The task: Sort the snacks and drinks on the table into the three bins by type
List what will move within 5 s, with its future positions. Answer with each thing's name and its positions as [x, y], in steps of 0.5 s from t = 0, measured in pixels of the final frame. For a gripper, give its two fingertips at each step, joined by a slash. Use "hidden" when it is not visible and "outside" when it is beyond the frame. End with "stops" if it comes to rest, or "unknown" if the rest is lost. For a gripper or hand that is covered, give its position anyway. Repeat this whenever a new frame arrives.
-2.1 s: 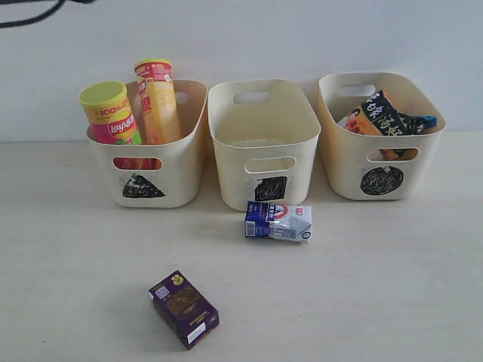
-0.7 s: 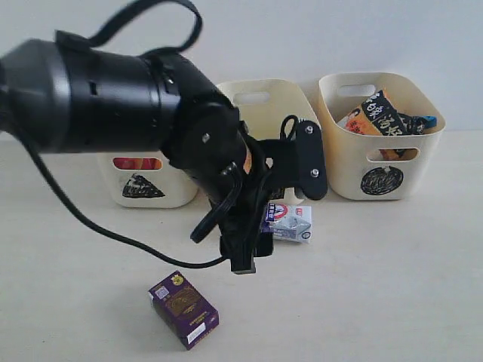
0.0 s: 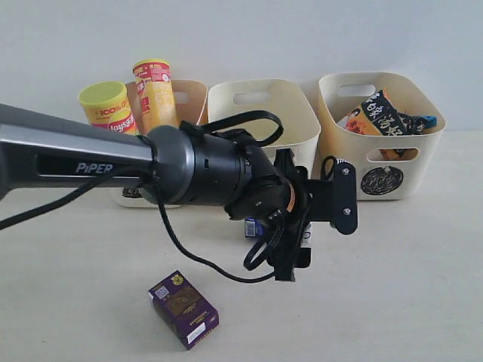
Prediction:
blue and white milk carton: [278, 222] [278, 222] [278, 221] [280, 217] [285, 141] [283, 62] [272, 98] [261, 153] [261, 158] stops
robot's left gripper: [302, 199]/[303, 253] [296, 200]/[297, 248] [295, 210]/[298, 245] [302, 194]/[308, 232] [292, 125]/[318, 160] [274, 8]/[312, 17] [273, 90]/[303, 99] [248, 85]/[290, 93] [238, 80]/[242, 80] [174, 86]/[177, 88] [165, 152]/[167, 154]

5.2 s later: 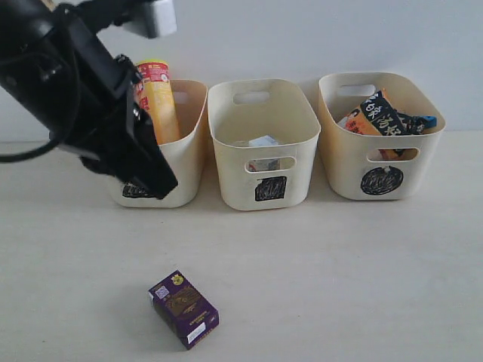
purple drink carton: [183, 309] [183, 309] [183, 309] [183, 309] [183, 309] [184, 310] [184, 312] [200, 283] [275, 134] [278, 35] [285, 81]
robot's left gripper: [167, 185]/[169, 188] [147, 286]/[123, 344] [184, 265]/[157, 347] [191, 253]/[164, 327] [192, 258]/[164, 330] [207, 261]/[176, 333] [196, 290]/[175, 333] [191, 278]/[183, 314] [265, 103]/[285, 126] [258, 25]/[287, 35] [272, 69]/[297, 78]

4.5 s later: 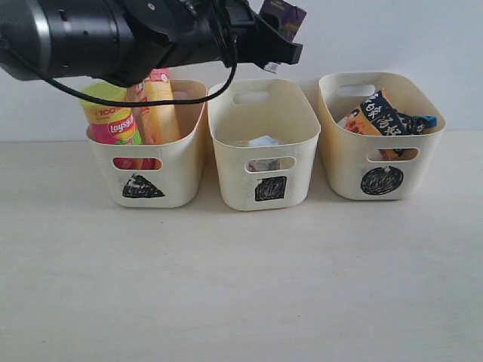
purple drink carton: [278, 35] [285, 81] [281, 124] [275, 167] stops
robot's left gripper: [258, 25]/[287, 35] [272, 69]/[297, 78] [264, 69]/[306, 82] [284, 11]/[287, 11] [149, 7]/[152, 6] outside outside stops

